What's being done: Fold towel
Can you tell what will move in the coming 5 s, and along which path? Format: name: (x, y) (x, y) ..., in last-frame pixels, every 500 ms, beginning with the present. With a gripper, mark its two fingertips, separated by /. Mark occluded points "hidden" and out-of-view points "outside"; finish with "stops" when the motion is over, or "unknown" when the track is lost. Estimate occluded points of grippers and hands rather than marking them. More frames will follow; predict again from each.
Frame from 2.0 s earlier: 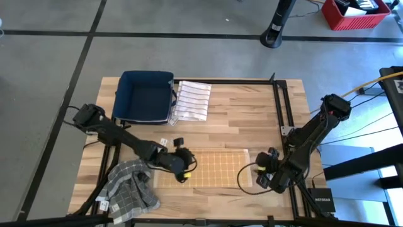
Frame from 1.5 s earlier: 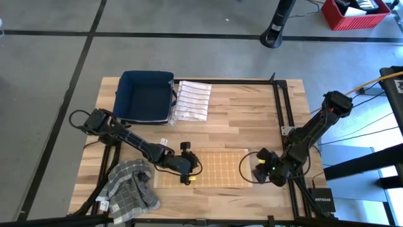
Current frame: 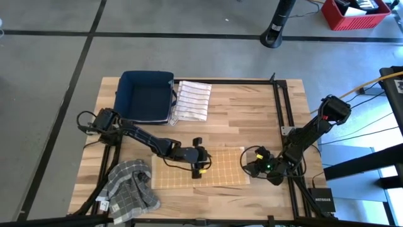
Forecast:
robot's left gripper: (211, 158)/(211, 163) (231, 167)/(231, 172) (232, 166)/(232, 171) (232, 166)/(232, 171) (214, 165)/(214, 170) (217, 166)/(216, 171) (215, 166)/(214, 171) (197, 167)/(197, 172) (202, 166)/(202, 171) (187, 164)/(187, 169) (182, 163)/(183, 168)
robot's right gripper: (243, 166)/(247, 164) (243, 166)/(246, 164) (242, 166)/(244, 165) (240, 168)/(240, 167) (236, 166)/(236, 166) (228, 162)/(228, 162) (225, 161)/(225, 161) (223, 163)/(223, 163) (208, 165)/(209, 165) (207, 166)/(207, 165) (200, 167)/(201, 166)

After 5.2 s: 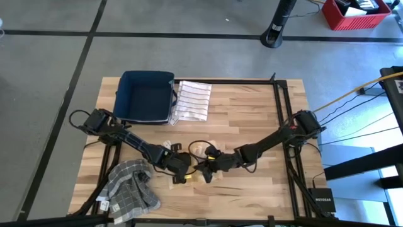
yellow checked towel: (195, 166) (193, 166) (193, 166) (194, 166) (194, 166) (194, 166) (194, 166) (193, 165) (195, 165) (211, 161) (228, 150)
robot's left gripper: (186, 163)/(186, 168) (175, 164)/(176, 170) (173, 166)/(174, 171) (174, 167)/(175, 172) (169, 166)/(170, 171) (166, 163)/(168, 168) (181, 165)/(182, 170) (173, 160)/(175, 165) (180, 167)/(181, 172) (177, 164)/(178, 170) (177, 164)/(178, 170)
robot's right gripper: (194, 166)/(194, 166) (191, 166)/(191, 165) (185, 168)/(185, 168) (179, 169)/(179, 169) (179, 171)/(179, 170) (176, 173)/(179, 168) (193, 177)/(193, 169) (200, 176)/(200, 168) (197, 174)/(198, 166) (210, 173)/(210, 165) (233, 156)/(234, 148)

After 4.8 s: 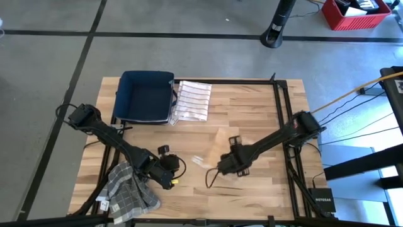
yellow checked towel: (225, 156) (232, 141) (238, 126) (242, 115) (244, 110) (246, 106) stops
gray checked towel: (129, 191) (129, 191) (129, 191) (129, 191) (129, 191) (129, 191) (130, 191) (130, 191) (134, 186) (157, 182) (167, 178)
robot's left gripper: (177, 164)/(178, 170) (177, 166)/(178, 171) (178, 165)/(179, 171) (178, 165)/(179, 171) (176, 167)/(177, 172) (140, 171)/(142, 176) (126, 178)/(129, 183) (127, 173)/(130, 178) (135, 166)/(135, 167) (152, 160)/(152, 160) (169, 140)/(169, 140)
robot's right gripper: (237, 158)/(235, 150) (236, 163)/(237, 155) (238, 143)/(239, 136) (245, 117)/(247, 110) (242, 121)/(245, 115) (217, 156)/(218, 148) (214, 159)/(216, 152) (214, 159)/(215, 151) (214, 159)/(215, 151) (208, 161)/(209, 152) (206, 157)/(208, 149)

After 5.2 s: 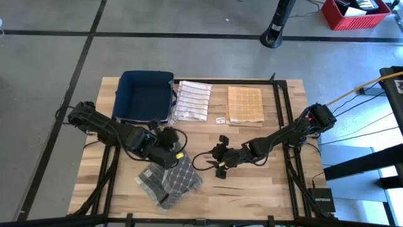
gray checked towel: (169, 177) (172, 174) (174, 168) (174, 166) (174, 165) (174, 163) (175, 162) (175, 160) (176, 158) (177, 156) (180, 153)
robot's left gripper: (174, 138)/(174, 138) (179, 131)/(179, 131) (179, 148)/(180, 156) (173, 180)/(171, 189) (173, 175)/(173, 183) (175, 173)/(175, 174) (180, 145)/(181, 145) (182, 118)/(182, 119) (183, 113)/(183, 114) stops
robot's right gripper: (207, 161)/(208, 153) (207, 164)/(207, 156) (208, 163)/(209, 155) (209, 164)/(209, 156) (209, 164)/(209, 156) (209, 165)/(209, 157) (215, 167)/(214, 159) (201, 170)/(201, 162) (196, 169)/(196, 161) (194, 173)/(193, 165) (192, 173)/(192, 171)

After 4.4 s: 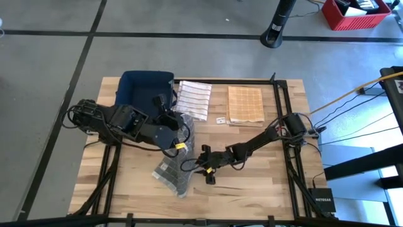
gray checked towel: (176, 156) (180, 154) (183, 151) (207, 137) (209, 125) (213, 130) (210, 139) (211, 148) stops
robot's left gripper: (183, 113)/(183, 114) (183, 113)/(183, 114) (180, 112)/(181, 112) (173, 92)/(173, 92) (163, 88)/(164, 89) (158, 124)/(158, 124) (161, 126)/(161, 126) (172, 143)/(172, 143) (167, 157)/(167, 157) (169, 153)/(170, 156) (163, 154)/(164, 160)
robot's right gripper: (194, 172)/(194, 164) (192, 175)/(191, 170) (210, 156)/(210, 156) (243, 123)/(243, 122) (266, 87)/(266, 87) (273, 78)/(273, 78) (262, 103)/(262, 103) (254, 130)/(254, 130) (244, 143)/(244, 143) stops

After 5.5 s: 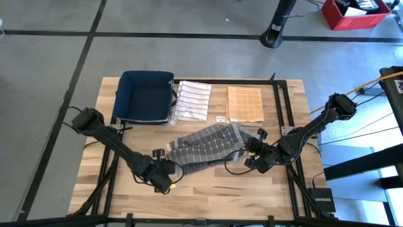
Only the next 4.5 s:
gray checked towel: (210, 149) (210, 149) (209, 149) (209, 146) (207, 131) (205, 104) (220, 94) (230, 114) (228, 135) (227, 140)
robot's left gripper: (168, 167)/(169, 173) (168, 163)/(169, 169) (166, 161)/(167, 161) (166, 146)/(166, 147) (147, 98)/(147, 99) (129, 60)/(129, 60) (104, 36)/(104, 36) (149, 81)/(150, 85) (179, 124)/(180, 130) (202, 159)/(202, 165)
robot's right gripper: (242, 145)/(242, 145) (242, 145)/(242, 145) (242, 145)/(242, 145) (243, 138)/(243, 138) (261, 95)/(261, 95) (275, 50)/(275, 50) (292, 27)/(292, 27) (265, 63)/(265, 63) (234, 109)/(234, 109) (238, 109)/(238, 109)

